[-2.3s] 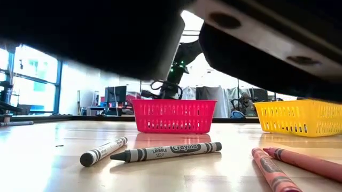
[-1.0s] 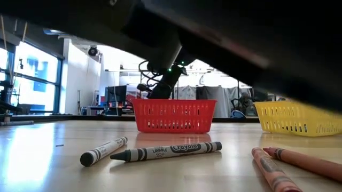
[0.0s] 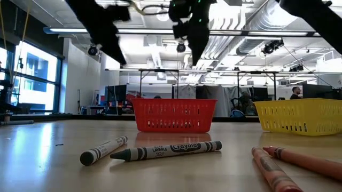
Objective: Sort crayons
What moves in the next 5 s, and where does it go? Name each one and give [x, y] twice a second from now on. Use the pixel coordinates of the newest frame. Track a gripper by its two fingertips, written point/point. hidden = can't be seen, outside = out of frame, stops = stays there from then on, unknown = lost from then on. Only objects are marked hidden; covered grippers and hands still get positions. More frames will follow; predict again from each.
reddish crayon: hidden hidden hidden hidden hidden hidden hidden [155, 67] [171, 62] [179, 92] [180, 99]
robot's left gripper: [125, 62]/[125, 63] [152, 95]/[152, 97] [164, 109]/[163, 110] [157, 114]/[157, 115] [155, 120]/[154, 121] [150, 125]/[150, 126] [151, 105]/[151, 105] [150, 69]/[150, 69] [162, 66]/[162, 66] [171, 98]/[171, 98] [170, 102]/[171, 101]
robot's right gripper: [196, 65]/[196, 66] [221, 51]/[222, 51] [251, 62]/[251, 62] [262, 80]/[261, 79] [258, 81]/[258, 80] [256, 81]/[256, 81] [250, 82]/[250, 82] [252, 107]/[253, 107] [236, 106]/[237, 106] [233, 104]/[233, 105] [230, 103]/[230, 103]

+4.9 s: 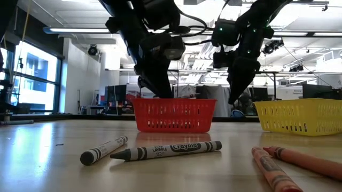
blue-purple crayon: [17, 123] [17, 123] [17, 123] [17, 123] [17, 123] [17, 123] [17, 123] [17, 123] [17, 123] [17, 123] [41, 116]
robot's left gripper: [170, 101]/[171, 101] [168, 101]/[170, 99] [107, 75]/[107, 75] [61, 82]/[62, 84] [34, 95]/[38, 96] [37, 100]/[41, 101] [33, 107]/[37, 109] [27, 114]/[31, 116] [25, 115]/[29, 116] [12, 121]/[17, 123] [16, 124]/[16, 124]
robot's right gripper: [231, 103]/[230, 104] [230, 103]/[229, 103] [228, 102]/[227, 103] [224, 101]/[223, 101] [219, 99]/[219, 100] [218, 98]/[217, 99] stops

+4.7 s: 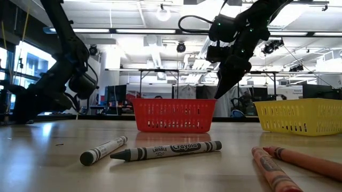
blue-purple crayon: [17, 123] [57, 112] [96, 100] [136, 89] [152, 49] [160, 30] [167, 15] [172, 12] [176, 9] [182, 12] [237, 52]
robot's left gripper: [6, 125]/[11, 126] [22, 123]/[22, 123] [72, 121]/[72, 121] [136, 90]/[136, 90] [152, 47]/[152, 47] [158, 19]/[158, 19] [170, 8]/[170, 8] [171, 7]/[171, 7] [177, 0]/[177, 0] [178, 4]/[179, 3] [174, 11]/[179, 7]
robot's right gripper: [216, 98]/[216, 98] [216, 98]/[215, 98] [216, 98]/[216, 98] [237, 106]/[237, 105] [215, 75]/[216, 75] [182, 8]/[182, 12] outside/[173, 2] outside outside outside [222, 50]/[222, 50]

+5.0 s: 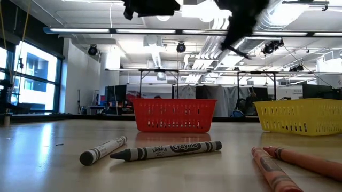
blue-purple crayon: [237, 52] [295, 86] hidden hidden hidden hidden hidden hidden hidden hidden hidden
robot's left gripper: [174, 11]/[179, 7] [173, 14]/[179, 9] [174, 13]/[179, 9] [174, 13]/[179, 9] [173, 17]/[177, 13] [172, 7]/outside outside outside outside outside outside
robot's right gripper: [222, 50]/[222, 50] [281, 91]/[281, 91] [289, 98]/[289, 99] [295, 73]/[293, 78] [284, 52]/[280, 58] outside outside outside outside outside outside

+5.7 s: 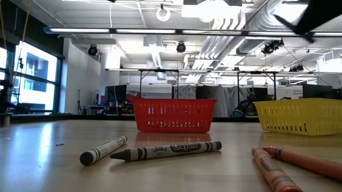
dark blue crayon: [294, 28] [287, 69] [294, 86] hidden hidden hidden hidden hidden hidden hidden hidden
robot's left gripper: outside outside outside outside outside outside outside outside [148, 0]/outside [138, 19]/[140, 7] [120, 81]/[126, 72]
robot's right gripper: [299, 33]/[299, 33] [300, 83]/[300, 83] [302, 97]/[302, 97] [300, 98]/[306, 98] [312, 54]/[315, 54] outside outside outside outside outside outside

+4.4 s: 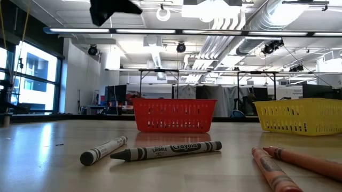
black crayon with grey wrapper: [104, 150] [104, 150] [104, 150] [104, 150] [101, 149] [91, 146] [82, 142] [71, 143] [165, 53] [182, 60] [168, 95]
robot's left gripper: [143, 9]/outside [124, 63]/[127, 53] [119, 111]/[128, 99] [110, 86]/[120, 76] [114, 111]/[124, 106] [111, 130]/[123, 129] [103, 148]/[111, 151] [104, 144]/[104, 144] [180, 51]/[180, 51] [191, 56]/[191, 56] [176, 92]/[176, 92]

